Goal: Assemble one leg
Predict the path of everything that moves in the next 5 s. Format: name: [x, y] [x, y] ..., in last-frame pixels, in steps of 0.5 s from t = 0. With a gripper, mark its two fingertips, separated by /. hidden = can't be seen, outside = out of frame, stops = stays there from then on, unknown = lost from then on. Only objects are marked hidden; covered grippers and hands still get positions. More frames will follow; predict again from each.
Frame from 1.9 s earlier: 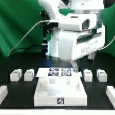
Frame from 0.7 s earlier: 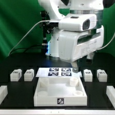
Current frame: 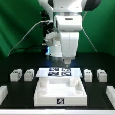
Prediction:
white square tabletop: [60, 91] [60, 91] [60, 91] [60, 93] [62, 93] [73, 96] [85, 99] [87, 99] stops
gripper: [66, 68]/[65, 62] [61, 84]/[60, 77] [61, 85]/[60, 80] [60, 83]/[60, 82] [60, 83]/[60, 82] [76, 88]/[75, 87] [85, 90]/[84, 89] [84, 90]/[84, 89] [85, 94]/[83, 86] [85, 95]/[82, 86] [83, 90]/[83, 82]

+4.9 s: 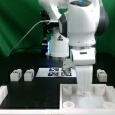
white table leg: [102, 75] [102, 75] [102, 75] [102, 75] [102, 75] [102, 75] [102, 75] [103, 75] [104, 75] [104, 75] [105, 73]
gripper: [83, 93]/[82, 84] [91, 78]/[100, 72] [93, 75]/[108, 71] [102, 72]/outside [101, 71]/outside [100, 73]/outside [98, 75]/[113, 74] [97, 75]/[112, 75] [101, 75]/[108, 75] [101, 75]/[108, 75] [102, 74]/[109, 74]

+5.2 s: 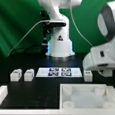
white table leg: [105, 71] [106, 62] [106, 52] [109, 58] [108, 72] [109, 83] [109, 92] [109, 93] [107, 92] stops
gripper: [103, 70]/[110, 69] [103, 52]/[112, 51] [101, 50]/[111, 49] [103, 55]/[113, 53] [102, 71]/[113, 69] [105, 82]/[114, 81] [104, 89]/[114, 88] [104, 90]/[114, 89] [98, 91]/outside stops

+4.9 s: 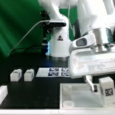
white table leg: [107, 92] [107, 92] [107, 92] [108, 93] [109, 93] [109, 93] [111, 93] [110, 93] [110, 93] [111, 93] [110, 94]
gripper: [97, 91]/outside [95, 88]/outside [96, 87]/outside [103, 87]/[114, 85] [103, 86]/[114, 86] [104, 86]/[112, 88] [114, 85]/outside [109, 84]/outside [102, 86]/outside [108, 89]/outside [109, 89]/outside

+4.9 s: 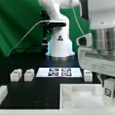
gripper: [108, 88]/outside [110, 89]/[114, 93] [102, 88]/outside [98, 90]/outside [103, 90]/outside [107, 89]/outside [108, 89]/[112, 93] [103, 88]/outside [98, 90]/outside [104, 92]/outside [107, 90]/outside

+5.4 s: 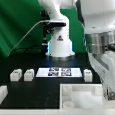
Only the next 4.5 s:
gripper: [108, 90]/[111, 95] [106, 89]/[114, 98] [100, 89]/outside [100, 92]/outside [106, 91]/outside [108, 90]/[110, 96] [107, 89]/[113, 98] [103, 89]/outside [100, 92]/outside [106, 92]/outside

